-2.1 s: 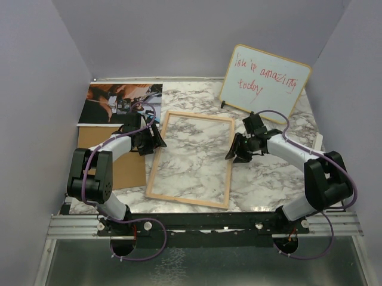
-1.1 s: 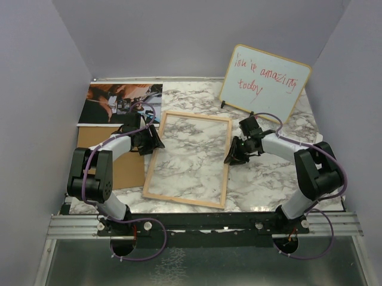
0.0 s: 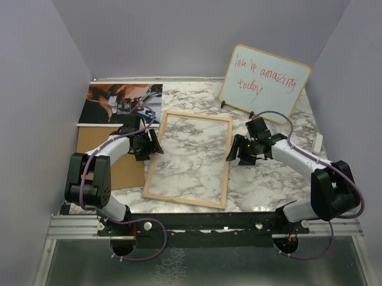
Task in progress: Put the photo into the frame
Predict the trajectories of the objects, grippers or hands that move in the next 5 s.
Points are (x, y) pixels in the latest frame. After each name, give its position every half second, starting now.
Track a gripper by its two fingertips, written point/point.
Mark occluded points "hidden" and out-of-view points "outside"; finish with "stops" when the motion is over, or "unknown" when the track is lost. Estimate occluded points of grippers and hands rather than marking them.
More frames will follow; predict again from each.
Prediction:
wooden picture frame: (192, 158) (198, 158) stops
printed photo: (122, 104) (122, 104) (122, 104) (122, 104) (122, 104) (122, 104) (122, 105) (123, 105) (124, 107) (128, 109) (144, 120)
robot's left gripper: (151, 157)/(163, 152) (159, 167)/(168, 163) (157, 149)/(170, 146) (139, 116)/(151, 111) (131, 122)/(136, 120) (126, 122)/(130, 120) (129, 124)/(132, 122) (131, 125)/(134, 123) (131, 126)/(134, 124) (131, 135)/(137, 130) (117, 129)/(134, 117)
robot's right gripper: (227, 159)/(238, 163) (225, 167)/(236, 172) (229, 146)/(240, 150) (199, 112)/(207, 117) (157, 103)/(165, 108) (154, 116)/(161, 120) (157, 118)/(165, 122) (155, 117)/(162, 122) (151, 120)/(156, 122) (152, 120)/(152, 120) (164, 107)/(164, 107)

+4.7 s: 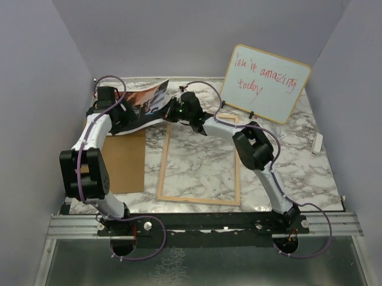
printed photo: (131, 110) (152, 127) (170, 138) (183, 145) (183, 145) (184, 141) (185, 137) (188, 134) (194, 128) (198, 138) (199, 156)
robot's left gripper: (123, 130)/(136, 120) (121, 133)/(138, 122) (146, 132)/(164, 132) (176, 133)/(191, 144) (200, 147)/(213, 163) (190, 150)/(203, 164) (189, 154)/(190, 155) (195, 144)/(195, 144) (196, 123)/(196, 123) (214, 112)/(214, 112) (181, 135)/(181, 135)
robot's right gripper: (155, 115)/(155, 115) (178, 120)/(178, 120) (209, 143)/(209, 143) (220, 149)/(220, 149) (220, 144)/(220, 144) (219, 139)/(219, 139) (221, 137)/(221, 137) (222, 115)/(229, 127) (258, 79)/(269, 86) (262, 90)/(274, 103) (254, 116)/(266, 130)

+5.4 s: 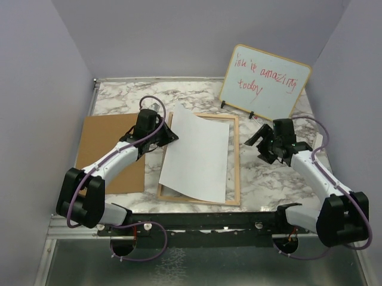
robot's left gripper: (178, 137)/(178, 137) (181, 136)/(181, 136) (183, 137)/(183, 137) (183, 141)/(183, 141) (171, 144)/(181, 137) (150, 137)/(168, 130) (107, 128)/(125, 120) (80, 137)/(97, 127) (91, 148)/(106, 136) (99, 150)/(114, 137) (89, 143)/(106, 133)
robot's right gripper: (247, 142)/(259, 155) (242, 156)/(253, 167) (242, 159)/(248, 165) (240, 159)/(244, 164) (239, 159)/(244, 164) (241, 157)/(246, 162) (230, 136)/(237, 142) (187, 135)/(195, 139) (159, 142)/(167, 145) (154, 147)/(161, 149) (145, 155)/(153, 156)

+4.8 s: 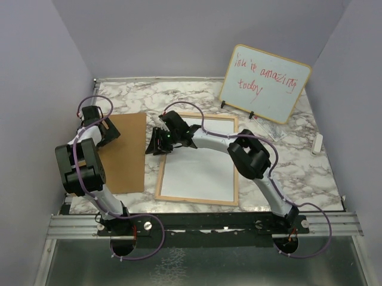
wooden picture frame: (199, 158) (199, 158) (199, 158) (199, 158) (199, 158) (199, 158) (201, 158) (203, 157) (207, 157) stops
brown backing board: (111, 154) (111, 154) (111, 154) (111, 154) (111, 154) (111, 154) (115, 153) (121, 150) (124, 149) (124, 150) (125, 144)
robot's left gripper: (99, 148)/(115, 137) (82, 145)/(100, 137) (77, 145)/(95, 136) (81, 145)/(98, 136) (78, 146)/(95, 137) (82, 144)/(98, 134) (88, 145)/(103, 134) (86, 152)/(102, 141) (92, 158)/(107, 146) (92, 157)/(107, 145) (96, 154)/(108, 143)
robot's right gripper: (146, 153)/(153, 155) (142, 154)/(150, 155) (141, 153)/(149, 154) (142, 154)/(150, 155) (144, 155)/(152, 156) (145, 155)/(154, 155) (147, 152)/(156, 154) (151, 151)/(160, 154) (151, 152)/(160, 155) (149, 153)/(158, 155) (148, 142)/(156, 145)

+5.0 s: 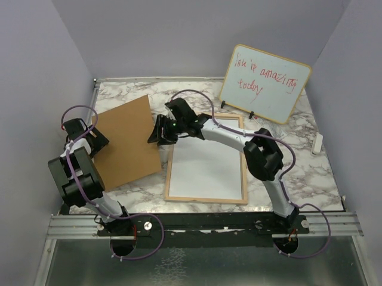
brown backing board: (125, 144) (142, 145) (152, 144) (151, 140) (154, 136) (166, 121) (209, 117) (226, 130) (224, 133) (218, 139) (211, 145)
robot's left gripper: (96, 154)/(108, 143) (119, 157)/(130, 147) (122, 158)/(133, 147) (120, 158)/(133, 146) (99, 133)/(116, 120) (102, 131)/(118, 118) (132, 112)/(142, 99) (188, 96)/(201, 84) (213, 103)/(230, 92) (210, 111)/(228, 101) (204, 116)/(223, 107)
robot's right gripper: (148, 142)/(156, 145) (173, 146)/(181, 149) (170, 137)/(176, 139) (171, 138)/(171, 138) (174, 132)/(174, 132) (188, 120)/(188, 120) (224, 117)/(224, 117) (238, 118)/(238, 118) (235, 120)/(235, 120) (226, 132)/(228, 132) (214, 143)/(222, 139)

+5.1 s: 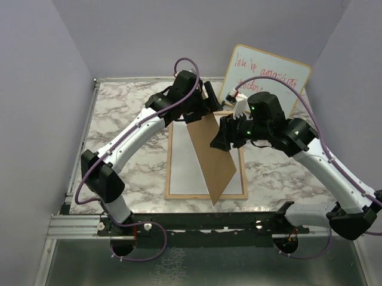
brown backing board: (210, 146) (202, 150) (194, 155) (191, 151) (188, 134) (196, 121) (207, 113) (210, 108) (210, 105) (209, 102) (207, 104)
robot's left gripper: (202, 117)/(222, 109) (194, 119)/(214, 111) (183, 127)/(202, 120) (181, 134)/(183, 133) (177, 118)/(177, 118) (186, 107)/(186, 107) (191, 102)/(191, 102) (191, 101)/(191, 101) (189, 103)/(189, 103) (187, 96)/(187, 96) (183, 98)/(183, 98)
robot's right gripper: (211, 145)/(220, 140) (199, 154)/(207, 147) (196, 149)/(202, 141) (198, 140)/(209, 135) (204, 129)/(218, 130) (239, 115)/(253, 127) (246, 117)/(256, 128) (252, 92)/(262, 103) (259, 84)/(268, 95) (248, 89)/(256, 96) (234, 123)/(242, 127)

